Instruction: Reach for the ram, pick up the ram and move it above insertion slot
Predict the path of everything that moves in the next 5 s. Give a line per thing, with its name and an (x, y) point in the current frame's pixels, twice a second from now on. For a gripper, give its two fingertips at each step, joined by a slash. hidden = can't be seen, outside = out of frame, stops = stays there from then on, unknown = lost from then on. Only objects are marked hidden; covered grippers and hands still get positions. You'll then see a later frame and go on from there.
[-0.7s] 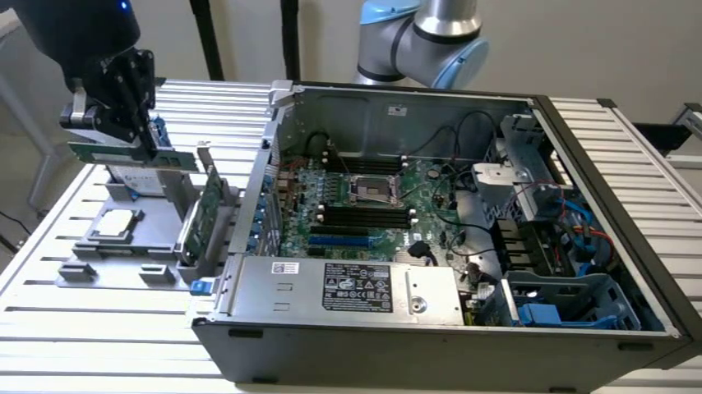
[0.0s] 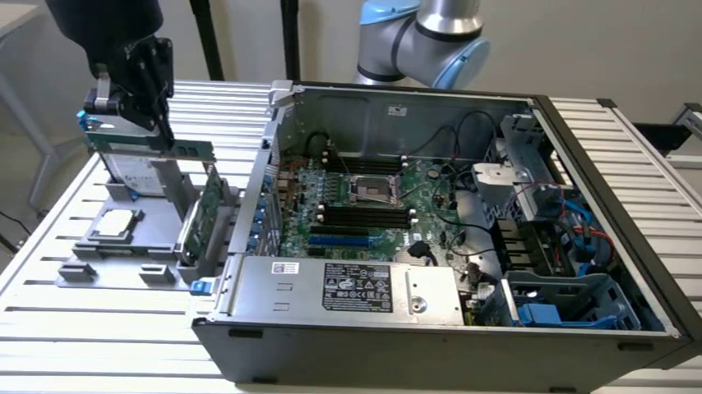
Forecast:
green RAM stick: (150, 147) (169, 145) (188, 143) (210, 141) (231, 139) (252, 138) (273, 137) (294, 138) (313, 139) (324, 138) (334, 137)
black robot gripper: (162, 150)/(166, 144) (180, 148)/(183, 142) (199, 146)/(203, 141) (221, 145)/(223, 139) (242, 143)/(244, 138) (263, 142)/(265, 137) (284, 141)/(286, 136) (305, 143)/(306, 138) (324, 144)/(325, 139) (335, 144)/(336, 138) (345, 142)/(346, 137)

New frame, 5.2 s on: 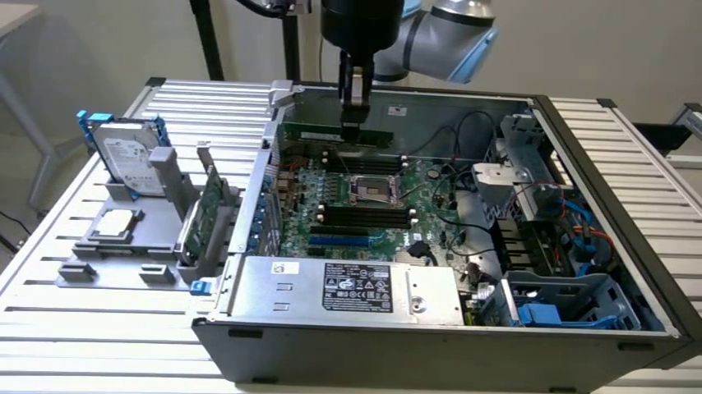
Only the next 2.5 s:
green RAM stick: (338, 136) (346, 133) (354, 132) (360, 130) (363, 129) (366, 128)
black robot gripper: (350, 141)/(350, 136) (359, 139)/(359, 133) (365, 137)/(365, 132) (371, 136)/(371, 130) (374, 135)/(374, 129) (378, 134)/(378, 128)

